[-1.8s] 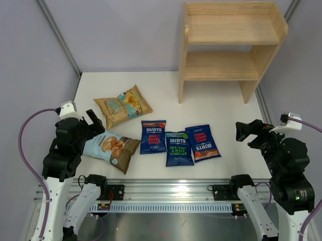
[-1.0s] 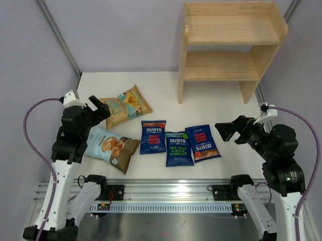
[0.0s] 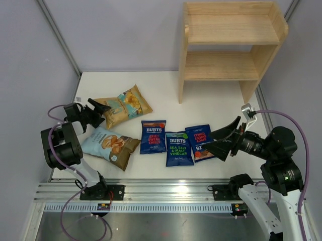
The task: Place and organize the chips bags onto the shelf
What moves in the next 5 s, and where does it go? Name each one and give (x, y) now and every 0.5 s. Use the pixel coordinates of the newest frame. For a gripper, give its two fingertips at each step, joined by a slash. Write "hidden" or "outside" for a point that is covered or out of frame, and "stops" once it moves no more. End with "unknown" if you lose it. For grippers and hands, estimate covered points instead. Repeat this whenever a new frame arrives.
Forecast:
yellow and teal chips bag: (123, 106) (127, 103) (133, 98) (148, 95) (168, 109) (177, 112) (183, 112) (190, 109) (200, 103) (217, 95) (229, 84)
robot's left gripper: (104, 118)/(110, 107) (115, 112)/(117, 108) (124, 98)/(125, 97) (138, 97)/(139, 96) (157, 111)/(158, 111) (164, 110)/(164, 110) (169, 109)/(169, 110) (164, 103)/(171, 106) (117, 108)/(136, 108) (95, 120)/(116, 120) (96, 122)/(117, 122)
robot's right gripper: (202, 144)/(208, 134) (201, 142)/(206, 132) (199, 131)/(207, 125) (197, 124)/(205, 122) (192, 119)/(198, 118) (197, 119)/(206, 118) (193, 123)/(197, 120) (196, 121)/(197, 120) (206, 114)/(208, 116) (219, 105)/(221, 109) (229, 93)/(231, 97)

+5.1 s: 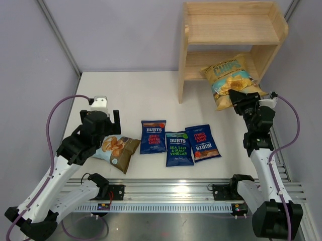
yellow and teal chips bag: (231, 81) (230, 68) (213, 63) (204, 60) stops
robot's left gripper: (96, 122)/(117, 122) (96, 123)/(116, 123) (97, 123)/(117, 123) (98, 123)/(118, 123) (98, 123)/(119, 123) (100, 123)/(120, 124) (100, 123)/(120, 124) (100, 123)/(121, 124) (99, 125)/(119, 124) (89, 144)/(104, 131) (98, 164)/(109, 148)
robot's right gripper: (231, 90)/(233, 94) (229, 77)/(230, 82) (211, 71)/(213, 75) (200, 66)/(202, 70) (195, 65)/(201, 75) (203, 67)/(210, 79) (202, 75)/(207, 84) (198, 72)/(201, 80) (203, 71)/(210, 83) (210, 86)/(221, 94) (211, 96)/(224, 103)

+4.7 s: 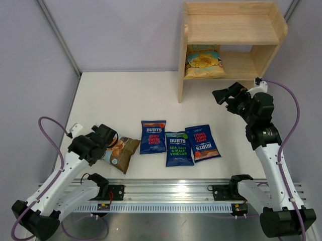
light blue and brown cassava chips bag: (110, 147) (110, 140) (110, 133) (111, 129) (112, 127) (114, 124) (122, 112) (133, 109) (145, 107) (169, 101) (195, 93)
robot's left gripper: (91, 156)/(104, 141) (104, 164)/(115, 149) (107, 149)/(117, 135) (111, 141)/(119, 130) (114, 134)/(116, 131) (113, 129)/(116, 126) (123, 117)/(125, 114) (138, 114)/(140, 112) (143, 119)/(149, 113) (131, 119)/(143, 115) (118, 120)/(133, 118)
robot's right gripper: (214, 92)/(227, 99) (210, 96)/(222, 103) (207, 96)/(220, 103) (206, 97)/(218, 103) (201, 98)/(211, 104) (168, 112)/(174, 118) (151, 119)/(156, 125) (148, 117)/(154, 121) (154, 114)/(157, 115) (179, 107)/(181, 109) (206, 100)/(208, 103)

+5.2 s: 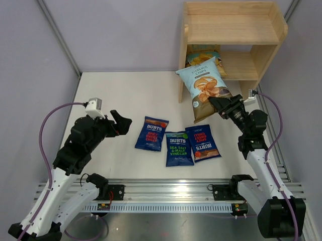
light blue and brown cassava chips bag: (205, 88) (227, 76) (245, 66) (248, 58) (244, 57) (242, 59) (243, 61) (244, 59) stops
robot's left gripper: (114, 121)/(131, 119) (113, 123)/(130, 122) (113, 125)/(130, 124) (118, 128)/(134, 133) (119, 129)/(135, 134) (119, 129)/(135, 134) (118, 129)/(135, 134) (119, 129)/(135, 134) (119, 129)/(135, 134) (117, 129)/(134, 133) (124, 129)/(140, 129)
robot's right gripper: (210, 98)/(211, 101) (231, 86)/(232, 90) (247, 74)/(246, 79) (252, 65)/(250, 71) (246, 63)/(245, 69) (245, 66)/(247, 79) (246, 73)/(248, 81) (248, 69)/(248, 75) (245, 65)/(244, 73) (246, 64)/(246, 78) (252, 68)/(256, 83)

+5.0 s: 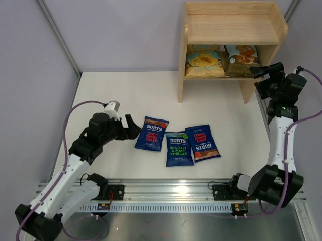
blue Burts spicy sweet chilli bag: (152, 134) (152, 134) (151, 134) (151, 134) (148, 127) (144, 112) (143, 103) (150, 103) (159, 103) (163, 99) (165, 109)
robot's left gripper: (126, 129)/(141, 129) (135, 131)/(149, 128) (139, 128)/(150, 124) (145, 131)/(150, 130) (144, 123)/(144, 123) (136, 106)/(136, 106) (134, 100)/(134, 100) (138, 103)/(138, 103) (130, 109)/(134, 104) (140, 106)/(144, 107) (149, 102)/(148, 105)
robot's right gripper: (250, 69)/(255, 83) (196, 96)/(200, 94) (194, 103)/(193, 100) (192, 110)/(192, 105) (187, 107)/(190, 105) (164, 121)/(170, 123) (153, 120)/(158, 119) (148, 112)/(150, 111) (160, 107)/(160, 107) (168, 103)/(168, 103) (170, 115)/(169, 114)

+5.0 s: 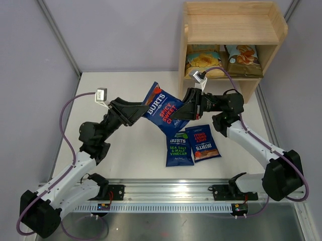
blue Burts spicy sweet chilli bag: (166, 109) (164, 109) (159, 102) (161, 98) (166, 99) (174, 97) (208, 55) (238, 26) (252, 23) (258, 26) (259, 23)
robot's left gripper: (149, 103)/(148, 105) (146, 103)/(146, 103) (137, 97)/(137, 97) (139, 94)/(139, 94) (147, 93)/(147, 93) (144, 89)/(150, 95) (121, 93)/(135, 96) (110, 113)/(128, 119) (112, 122)/(129, 128) stops
robot's right gripper: (170, 116)/(169, 115) (173, 115)/(172, 110) (171, 109)/(170, 108) (169, 103)/(167, 102) (175, 105)/(175, 105) (180, 102)/(180, 102) (206, 65)/(206, 65) (247, 20)/(247, 21) (255, 25)/(254, 27) (262, 33)/(262, 35) (263, 29)/(263, 32)

